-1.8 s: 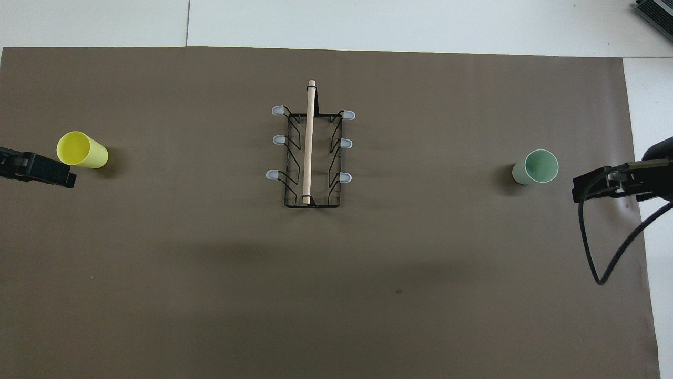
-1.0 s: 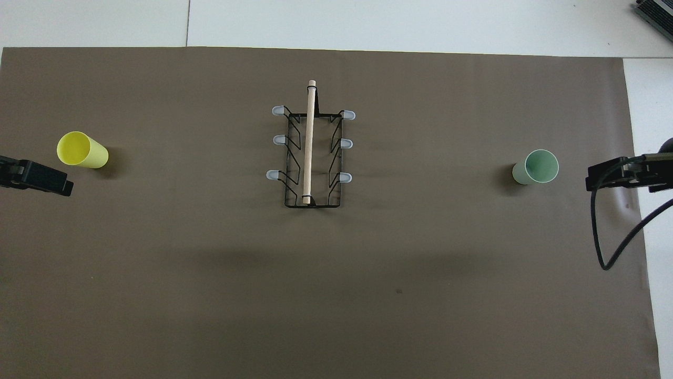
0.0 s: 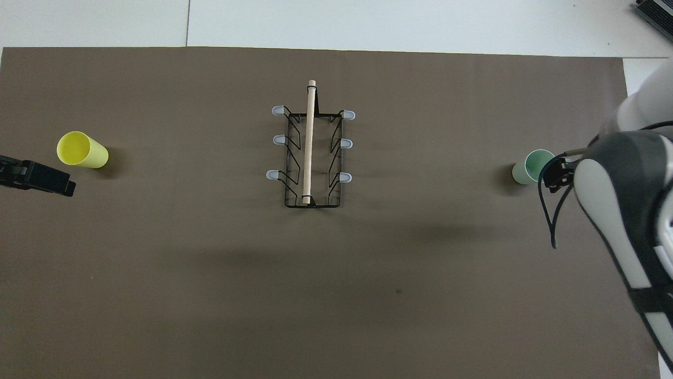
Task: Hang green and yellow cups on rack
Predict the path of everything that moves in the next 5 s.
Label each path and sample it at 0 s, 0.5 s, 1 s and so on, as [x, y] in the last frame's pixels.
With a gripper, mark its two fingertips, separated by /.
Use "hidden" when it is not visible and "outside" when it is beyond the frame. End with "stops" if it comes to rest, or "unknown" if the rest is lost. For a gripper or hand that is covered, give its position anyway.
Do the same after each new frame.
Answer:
robot's left gripper: [68, 188]/[11, 181] [67, 188]/[11, 181] [68, 188]/[11, 181] [40, 187]/outside [28, 171]/outside [45, 135]/[22, 169] [48, 128]/[41, 166] [61, 143]/[66, 178] [77, 154]/[88, 186] [81, 145]/[97, 175] [89, 141]/[107, 169]
robot's right gripper: [604, 180]/[552, 186] [563, 146]/[525, 172] [529, 133]/[514, 170] [519, 133]/[517, 171] [514, 137]/[514, 173] [513, 142]/[517, 178] [520, 142]/[525, 178] [522, 145]/[527, 180] [525, 148]/[533, 183] [533, 148]/[541, 182] [538, 152]/[542, 178]

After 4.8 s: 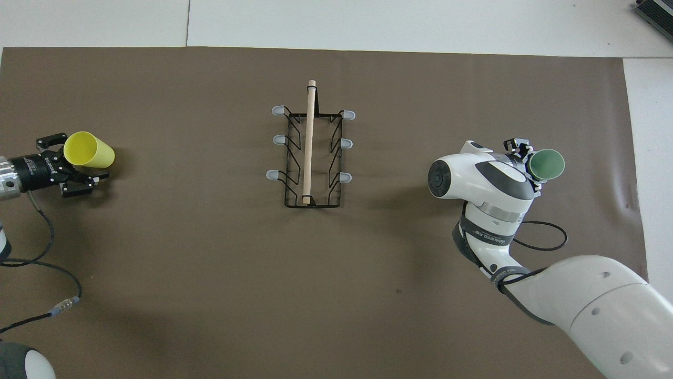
yellow cup: [89, 151] [90, 149] [92, 144] [69, 132] [40, 124] [41, 109] [70, 102] [139, 108] [189, 110] [215, 112] [231, 130]
green cup: [542, 166] [538, 167] hidden [523, 156] [503, 147] [476, 142] [459, 151] [437, 165] [394, 171] [365, 176] [361, 172]
robot's left gripper: [87, 142]/[104, 172] [90, 137]/[109, 166] [98, 136]/[112, 156] [75, 121]/[91, 144] [41, 106]/[57, 135] [39, 91]/[49, 124] [70, 80]/[69, 116] [150, 83]/[136, 113] [202, 90]/[176, 108] [227, 93]/[194, 104] [244, 112]/[213, 126]
robot's right gripper: [537, 152]/[543, 179] [535, 152]/[535, 179] [539, 157]/[531, 184] [533, 146]/[522, 173] [504, 136]/[490, 163] [467, 126]/[453, 153] [455, 145]/[442, 173] [431, 151]/[418, 179] [390, 155]/[374, 181] [361, 162]/[344, 188] [361, 156]/[342, 183]

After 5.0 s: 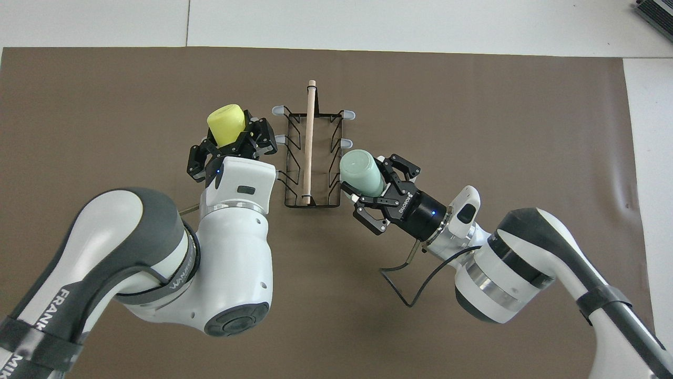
yellow cup: [230, 128] [241, 145] [247, 152] [257, 161] [264, 167] [277, 178] stops
green cup: [362, 173] [357, 166] [353, 164] [346, 167] [342, 170] [342, 172] [342, 174] [342, 178] stops
robot's left gripper: [243, 111]/[213, 124] [253, 127]/[224, 140] [256, 132]/[229, 146] [265, 140]/[239, 154] [270, 145]/[244, 159] [274, 144]/[237, 165] [278, 130]/[239, 152] [259, 102]/[216, 124] [233, 86]/[183, 100] [187, 89]/[131, 90] [143, 128]/[87, 120]
robot's right gripper: [360, 157]/[342, 183] [356, 149]/[338, 175] [353, 147]/[335, 174] [343, 152]/[325, 178] [341, 155]/[324, 181] [341, 156]/[324, 181] [342, 158]/[325, 183] [344, 157]/[326, 183] [349, 152]/[326, 186] [386, 135]/[359, 169] [458, 123]/[434, 159]

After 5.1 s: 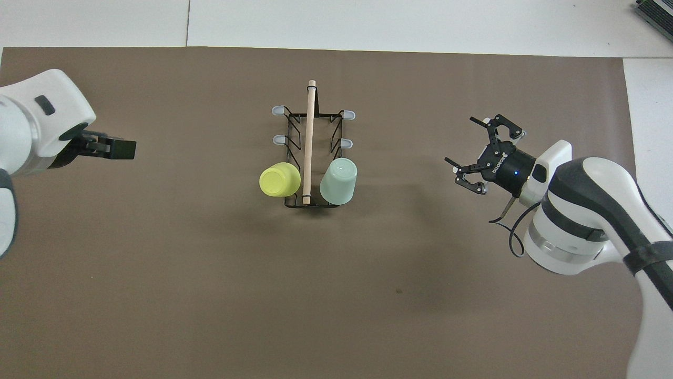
robot's left gripper: [127, 142]/[70, 133] [95, 173]/[36, 165] [71, 172]/[10, 163] [68, 177]/[7, 169] [67, 177]/[6, 170] stops
robot's right gripper: [469, 121]/[446, 158] [498, 100]/[484, 140] [526, 92]/[520, 132] [533, 101]/[528, 143] [551, 116]/[524, 155] [574, 147]/[524, 167] [621, 176]/[561, 180] [631, 190]/[573, 187] [638, 183]/[579, 183] [631, 186]/[573, 187] [629, 189]/[572, 190]

